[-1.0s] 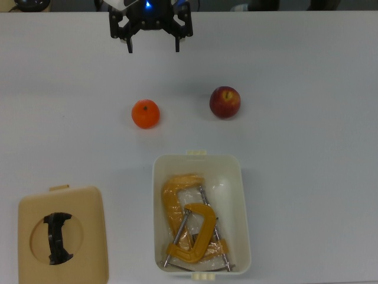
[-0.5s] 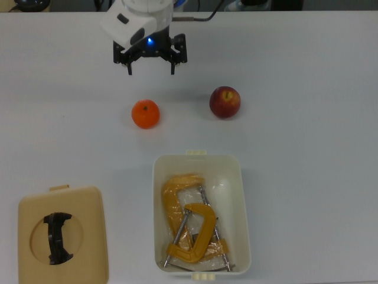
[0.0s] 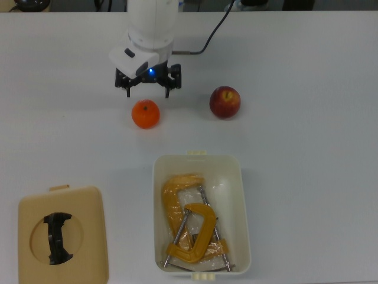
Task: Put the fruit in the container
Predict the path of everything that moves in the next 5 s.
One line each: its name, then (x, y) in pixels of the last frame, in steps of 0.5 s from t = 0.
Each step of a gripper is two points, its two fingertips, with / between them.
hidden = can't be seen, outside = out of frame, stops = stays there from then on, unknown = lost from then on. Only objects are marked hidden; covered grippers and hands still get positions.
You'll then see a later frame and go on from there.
orange: (146, 114) (142, 115) (138, 117) (144, 118) (169, 141) (176, 169) (176, 183) (175, 189) stops
gripper: (132, 95)/(167, 96) (125, 111)/(158, 112) (126, 114)/(153, 117) (128, 110)/(159, 116) (160, 135)/(191, 145) (165, 158)/(198, 175) (164, 145)/(203, 156) (184, 98)/(221, 98) (202, 103)/(235, 104) (210, 99)/(241, 99) (211, 103)/(239, 103)

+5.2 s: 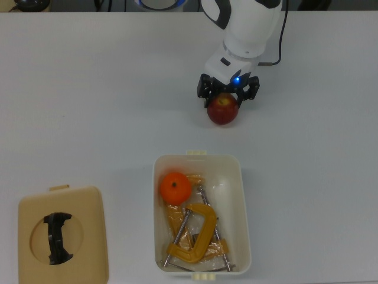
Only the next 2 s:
red apple: (223, 109) (210, 117) (206, 156) (218, 190) (218, 190)
gripper: (209, 106)/(238, 107) (194, 112)/(231, 117) (192, 149)/(228, 158) (186, 154)/(226, 167) (161, 113)/(201, 118)

